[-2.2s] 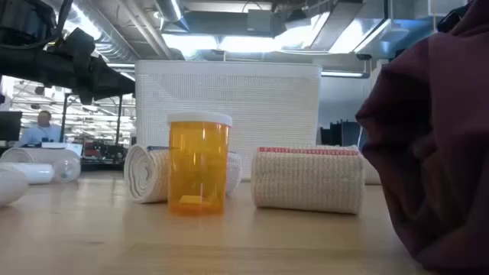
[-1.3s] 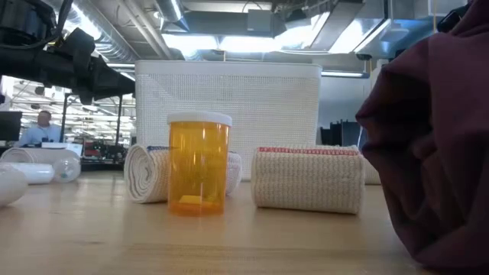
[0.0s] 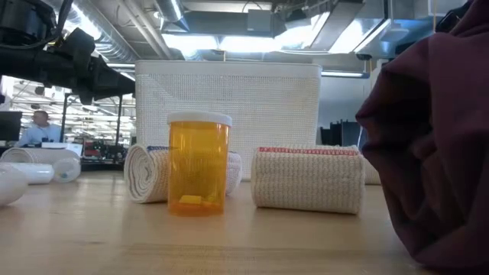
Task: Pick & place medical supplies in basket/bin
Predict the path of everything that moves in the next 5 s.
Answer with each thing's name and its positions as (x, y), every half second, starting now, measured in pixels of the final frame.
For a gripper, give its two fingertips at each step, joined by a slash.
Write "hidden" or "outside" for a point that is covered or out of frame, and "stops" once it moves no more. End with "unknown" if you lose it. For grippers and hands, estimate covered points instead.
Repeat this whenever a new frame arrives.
robot's right gripper: (392, 46)/(381, 63) (367, 34)/(371, 47) (392, 56)/(395, 62) (408, 130)/(407, 128) (407, 148)/(406, 148) (418, 169)/(418, 167) (418, 153)/(418, 153) (411, 147)/(411, 147) (410, 147)/(410, 147) (427, 174)/(425, 167) (437, 169)/(435, 169)

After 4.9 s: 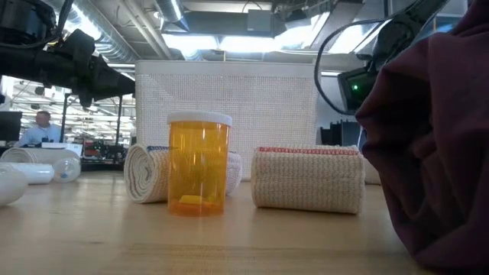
beige bandage roll: (379, 169) hidden hidden (232, 40) hidden hidden hidden hidden hidden hidden hidden
robot's left gripper: (135, 91)/(137, 86) (135, 91)/(137, 86) (135, 91)/(137, 86) (135, 91)/(137, 86) (135, 91)/(137, 86) (135, 91)/(137, 86) (135, 91)/(137, 86) (137, 80)/(138, 74) outside (132, 13)/(133, 0) (68, 82)/(79, 81)
robot's right gripper: (434, 176)/(433, 174) (435, 55)/(432, 67) outside (237, 78)/(241, 80) (265, 140)/(266, 137) (267, 152)/(268, 147) (264, 136)/(267, 128) (240, 43)/(249, 50) outside outside outside

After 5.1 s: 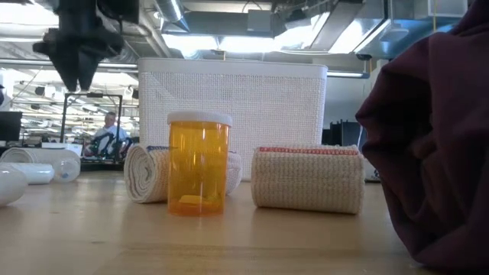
white perforated basket: (231, 120) (231, 120) (236, 119) (243, 119) (245, 119) stops
beige bandage roll: (40, 163) (40, 163) (38, 163) (32, 163) (37, 152) (73, 97) hidden hidden hidden hidden hidden
robot's left gripper: (73, 93)/(84, 92) (47, 137)/(62, 138) (49, 150)/(64, 153) (40, 161)/(53, 166) (39, 153)/(40, 154) (85, 90)/(86, 90) outside (245, 36)/(245, 36) (267, 119)/(267, 119) (268, 150)/(268, 151) (266, 125)/(271, 126)
robot's right gripper: outside outside outside outside outside outside outside outside outside outside/(306, 5) outside/(317, 17)

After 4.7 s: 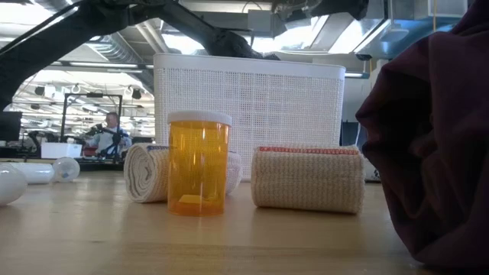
white perforated basket: (248, 118) (248, 118) (248, 118) (248, 118) (252, 118) (256, 117) (259, 116) (261, 115) (261, 115) (249, 118) (241, 120)
robot's left gripper: (266, 150)/(269, 151) (268, 104)/(274, 104) (266, 51)/(270, 49) outside outside outside outside outside (240, 16)/(240, 13) (236, 72)/(236, 72) (231, 65)/(231, 65)
robot's right gripper: outside/(311, 11) outside/(318, 19) (332, 5)/(335, 30) (381, 67)/(387, 72) (382, 104)/(374, 104) (370, 120)/(365, 118) (382, 118)/(377, 116) (362, 111)/(362, 114) (366, 107)/(368, 107) (387, 96)/(391, 96) (396, 108)/(396, 109)

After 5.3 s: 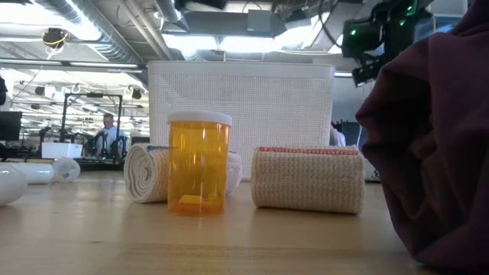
white printed packet: (376, 163) (377, 163) (377, 163) (375, 162) (362, 134) (350, 67) hidden hidden hidden hidden hidden
robot's left gripper: (223, 7)/(225, 4) outside outside outside outside outside outside outside outside outside outside
robot's right gripper: (397, 124)/(393, 124) (385, 152)/(386, 149) (394, 165)/(392, 163) (393, 166)/(393, 166) (379, 119)/(379, 119) (369, 43)/(369, 43) outside (256, 19)/(256, 19) (235, 69)/(235, 69) (232, 115)/(232, 115) (217, 141)/(217, 141)

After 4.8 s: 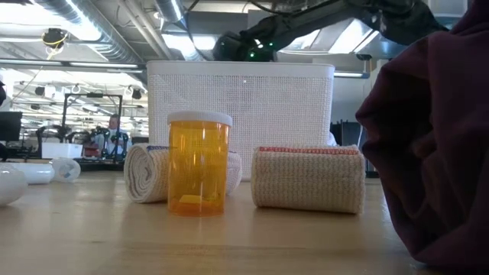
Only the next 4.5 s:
clear plastic bottle: (65, 170) (65, 170) (65, 170) (65, 170) (65, 170) (65, 170) (65, 170) (66, 169) (71, 164) (103, 129)
robot's left gripper: outside outside outside outside (113, 85)/(94, 81) (80, 150)/(58, 149) (80, 154)/(56, 152) (74, 168)/(50, 167) (75, 166)/(52, 165) (100, 141)/(81, 140)
robot's right gripper: (223, 129)/(223, 129) (215, 140)/(216, 139) (215, 97)/(220, 97) (272, 9)/(273, 23) outside outside/(312, 12) outside/(312, 12) outside/(312, 12) outside/(312, 11) outside/(309, 9)

